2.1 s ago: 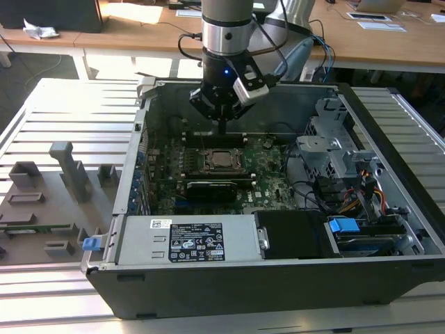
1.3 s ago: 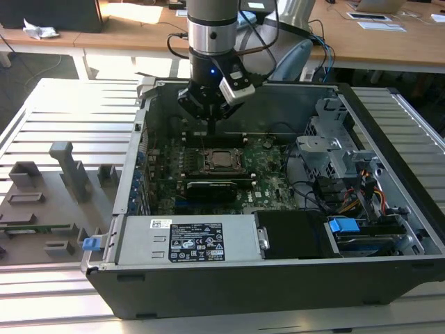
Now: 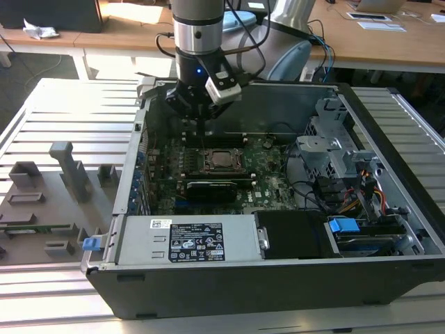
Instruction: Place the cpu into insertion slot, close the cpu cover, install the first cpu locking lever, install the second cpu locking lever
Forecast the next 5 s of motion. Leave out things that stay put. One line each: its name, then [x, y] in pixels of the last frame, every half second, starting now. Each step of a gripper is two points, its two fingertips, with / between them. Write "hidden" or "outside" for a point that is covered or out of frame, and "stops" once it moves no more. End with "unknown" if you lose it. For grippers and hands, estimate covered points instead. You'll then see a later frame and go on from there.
first metal cpu locking lever: [202, 141] [202, 141] [202, 141] [202, 141] [203, 141] [203, 141] [206, 141] [210, 142] [215, 142] [218, 143] [218, 143]
gripper: [202, 134]/[202, 134] [200, 134]/[199, 134] [198, 132]/[198, 132] [194, 127]/[193, 127] [195, 129]/[195, 129] [198, 129]/[198, 129] [202, 130]/[202, 130] [207, 130]/[206, 130] [210, 130]/[209, 130] [210, 130]/[209, 130] [210, 134]/[209, 134]

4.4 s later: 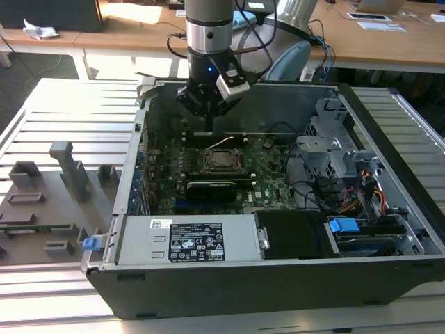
gripper: [210, 130]/[209, 130] [210, 133]/[209, 133] [210, 137]/[210, 137] [210, 141]/[210, 141] [210, 143]/[210, 143] [212, 144]/[211, 144] [214, 144]/[214, 144] [217, 144]/[216, 144] [220, 145]/[220, 145] [224, 145]/[224, 145] [227, 146]/[227, 146]

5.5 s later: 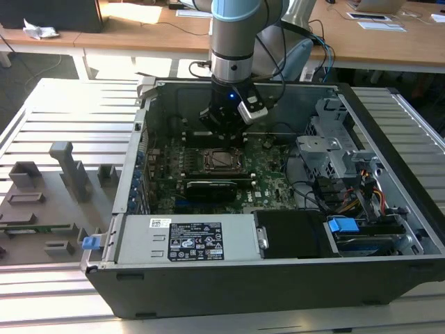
gripper: [227, 147]/[227, 147] [227, 148]/[227, 148] [228, 149]/[228, 149] [230, 149]/[230, 149] [231, 149]/[231, 149] [231, 156]/[231, 156] [233, 162]/[232, 162] [234, 150]/[234, 150] [235, 146]/[234, 146] stops

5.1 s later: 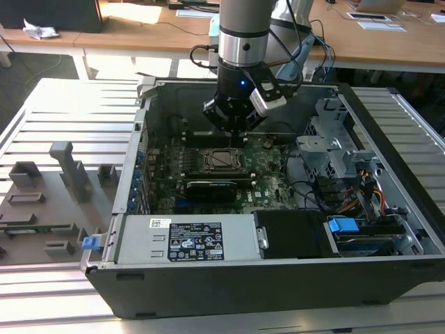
gripper: [235, 146]/[234, 146] [235, 146]/[234, 146] [235, 150]/[235, 150] [235, 159]/[234, 159] [232, 163]/[232, 163] [230, 168]/[230, 168] [226, 173]/[226, 173] [224, 175]/[224, 175] [218, 174]/[217, 174] [209, 172]/[208, 172] [202, 170]/[202, 170]

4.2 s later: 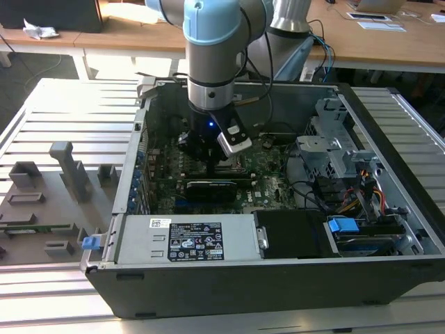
gripper: [213, 173]/[213, 173] [207, 172]/[207, 172] [202, 168]/[201, 168] [202, 166]/[201, 166] [202, 165]/[201, 165] [202, 154]/[201, 154] [202, 149]/[201, 149] [212, 149]/[211, 149] [215, 155]/[215, 155] [215, 156]/[215, 156] [215, 160]/[215, 160]

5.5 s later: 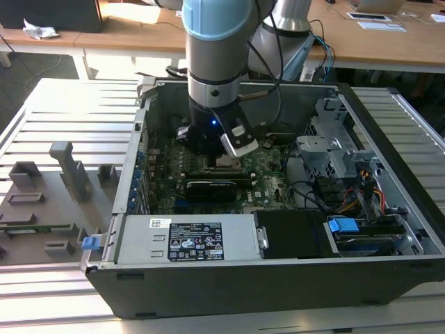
gripper: [214, 164]/[213, 164] [206, 168]/[205, 168] [203, 172]/[202, 172] stops

